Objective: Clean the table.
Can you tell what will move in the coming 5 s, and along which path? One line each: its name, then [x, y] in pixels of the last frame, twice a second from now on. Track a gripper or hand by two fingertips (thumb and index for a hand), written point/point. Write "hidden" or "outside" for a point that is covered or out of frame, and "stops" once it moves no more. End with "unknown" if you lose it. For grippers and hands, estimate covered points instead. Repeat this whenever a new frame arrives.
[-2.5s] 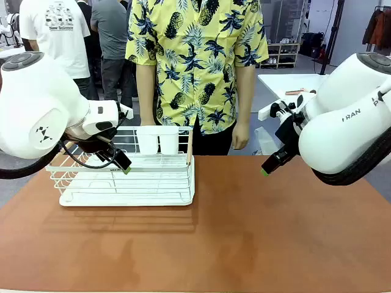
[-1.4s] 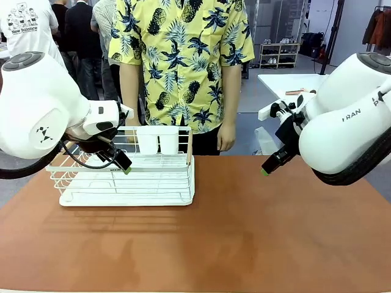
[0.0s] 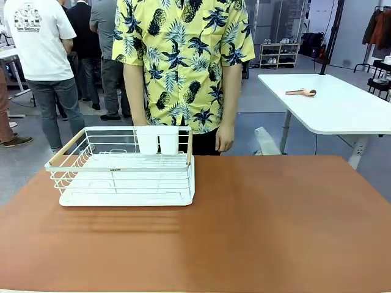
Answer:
pink lint roller: [299, 92] [299, 92] [299, 92] [299, 92] [294, 92] [264, 89] [235, 89] [207, 94] [249, 103] [300, 113] [308, 117]
hand on the left: [147, 137]/[144, 147] [152, 138]/[149, 147] [156, 138]/[154, 148] [191, 138]/[187, 147] [236, 133]/[232, 140] [244, 108]/[242, 113] [235, 93]/[236, 98] [200, 94]/[204, 101] [167, 118]/[167, 127] [152, 133]/[149, 143] [150, 133]/[147, 143]
hand on the right: [217, 146]/[221, 151] [225, 130]/[228, 135] [232, 114]/[236, 118] [256, 99]/[261, 102] [280, 86]/[287, 90] [264, 85]/[265, 92] [241, 86]/[239, 95] [211, 91]/[206, 100] [252, 99]/[247, 110] [303, 108]/[296, 120] [311, 112]/[303, 124]

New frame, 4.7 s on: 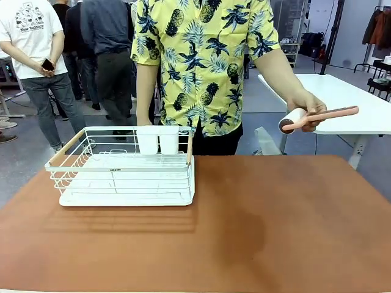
pink lint roller: [310, 118] [306, 117] [303, 116] [299, 116] [295, 114] [298, 116] [303, 117] [305, 117] stops
hand on the left: [150, 133]/[147, 143] [149, 133]/[146, 143] [148, 133]/[145, 143] [146, 134]/[143, 143] [142, 133]/[139, 143] [140, 133]/[137, 144] [141, 134]/[138, 144] [142, 134]/[139, 144] [142, 134]/[139, 144] [143, 134]/[140, 144] [146, 134]/[143, 145]
hand on the right: [313, 112]/[305, 125] [310, 111]/[302, 124] [307, 110]/[299, 123] [303, 108]/[295, 121] [300, 107]/[292, 120] [302, 109]/[294, 122] [307, 110]/[299, 123] [308, 110]/[301, 123] [310, 109]/[303, 123] [288, 119]/[284, 131] [239, 143]/[242, 148]
robot's right gripper: outside outside outside outside [363, 127]/[355, 92] [340, 122]/[332, 89] [330, 124]/[321, 92] [323, 120]/[319, 102] [321, 115]/[320, 110] stops

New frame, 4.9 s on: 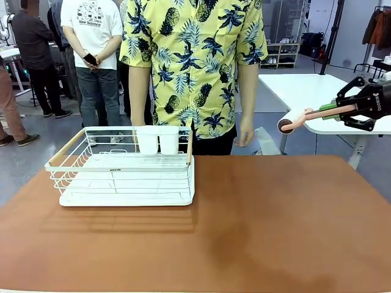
pink lint roller: [307, 117] [307, 117] [307, 117] [307, 117] [307, 117] [307, 117] [307, 117] [307, 117] [307, 117] [286, 121] [252, 128]
white dish rack: [125, 167] [125, 167] [125, 166] [125, 166] [134, 156] [174, 111] [187, 114] [188, 111] [175, 102] [175, 98] [185, 98]
hand on the left: [145, 134]/[142, 145] [149, 135]/[147, 145] [129, 137]/[125, 149] [93, 140]/[86, 154] [98, 126]/[87, 143] [132, 103]/[120, 116] [147, 104]/[134, 117] [150, 105]/[139, 116] [138, 97]/[130, 109] [140, 94]/[132, 106] [150, 93]/[142, 106]
hand on the right: [240, 142]/[243, 146] [235, 148]/[237, 153] [216, 151]/[221, 160] [195, 150]/[201, 167] [203, 138]/[208, 159] [235, 112]/[244, 131] [242, 112]/[250, 129] [238, 109]/[245, 123] [221, 100]/[226, 114] [219, 96]/[224, 110] [228, 96]/[232, 110]
robot's right gripper: [323, 116]/[321, 109] [323, 116]/[321, 109] [323, 116]/[321, 109] [323, 116]/[321, 109] [323, 116]/[321, 109] [323, 116]/[321, 109] [323, 116]/[321, 109] [323, 116]/[321, 109] [323, 116]/[321, 109] [319, 115]/[317, 108] [266, 115]/[263, 110]

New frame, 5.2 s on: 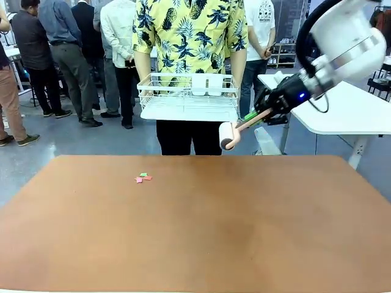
pink lint roller: [238, 131] [224, 145] [225, 146] [194, 159] [180, 163] [176, 168] [173, 172] [156, 172] [134, 173] [127, 172] [140, 153]
green paper scrap: [144, 175] [144, 175] [144, 175] [144, 175] [144, 175] [144, 175] [144, 175] hidden hidden [123, 164] [137, 145]
red paper scrap: [147, 178] [147, 178] [147, 178] [147, 178] [147, 178] [147, 178] [147, 178] hidden [132, 168] [123, 167] [135, 148]
pink paper scrap: [139, 180] [139, 180] [139, 180] [139, 180] [139, 180] [139, 180] [139, 180] hidden hidden [123, 169] [137, 150]
robot's right gripper: [249, 125]/[246, 121] [235, 140]/[231, 136] [236, 141]/[232, 136] [206, 152]/[202, 149] [192, 158]/[188, 154] [187, 162]/[184, 158] [185, 166]/[181, 163] [173, 167]/[169, 164] [143, 168]/[139, 164] [138, 168]/[134, 164] [151, 149]/[147, 145]

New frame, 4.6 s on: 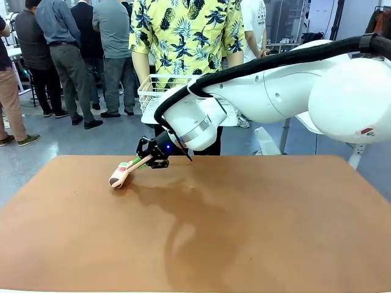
pink lint roller: [125, 172] [144, 148] [222, 149] [301, 150] [313, 157] [315, 153] stops
white dish rack: [189, 100] [190, 100] [190, 101] [191, 101] [195, 103] [202, 107] [192, 129] [185, 151] [189, 166] stops
green paper scrap: [123, 164] [141, 140] [215, 143] [290, 146] [302, 153] [304, 149] stops
red paper scrap: [121, 167] [138, 143] [214, 147] [291, 151] [302, 159] [304, 156] stops
pink paper scrap: [123, 169] [141, 145] [219, 149] [298, 152] [309, 159] [311, 156] stops
hand on the left: [153, 96]/[146, 109] [153, 96]/[147, 109] [154, 96]/[147, 109] [155, 97]/[147, 110] [158, 100]/[150, 112] [164, 100]/[156, 113] [149, 115]/[141, 129] [136, 131]/[127, 145] [131, 142]/[123, 154] [135, 134]/[130, 145] [150, 140]/[147, 151]
hand on the right: [232, 99]/[236, 112] [232, 99]/[237, 112] [232, 99]/[237, 113] [233, 99]/[238, 113] [236, 100]/[241, 114] [244, 103]/[250, 117] [241, 118]/[247, 132] [240, 134]/[248, 149] [254, 149]/[261, 164] [248, 137]/[252, 148] [239, 144]/[243, 153]
robot's right gripper: [138, 168]/[134, 164] [158, 141]/[154, 137] [187, 144]/[182, 140] [309, 134]/[302, 133] [323, 142]/[315, 142] [324, 138]/[317, 138] stops

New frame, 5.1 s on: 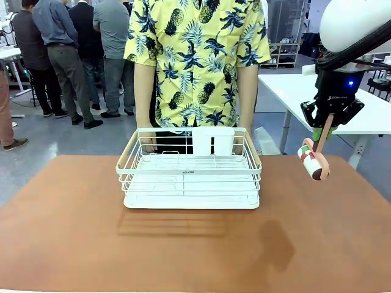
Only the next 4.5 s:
pink lint roller: [315, 153] [317, 147] [310, 149] [304, 161] [304, 172] [304, 175] [304, 176] [304, 179] [306, 185] [306, 185]
green paper scrap: [304, 149] [312, 142] hidden hidden hidden hidden [316, 175] stops
red paper scrap: [304, 156] [310, 147] [314, 152] [309, 164] [308, 174] [309, 178] stops
pink paper scrap: [311, 156] [314, 148] hidden hidden hidden hidden hidden [305, 175] stops
hand on the left: [153, 142]/[150, 153] [142, 135]/[138, 145] [154, 137]/[152, 147] [166, 136]/[164, 145] [159, 136]/[157, 145] [164, 136]/[162, 146] stops
hand on the right: [238, 145]/[241, 154] [219, 137]/[221, 146] [221, 136]/[223, 145] [227, 136]/[229, 145] stops
robot's right gripper: [324, 138]/[317, 138] [327, 132]/[319, 131] [324, 137]/[319, 133] [319, 150]/[317, 145] [314, 167]/[313, 162] [315, 171]/[313, 165] [323, 181]/[315, 161] [322, 186]/[312, 162] stops

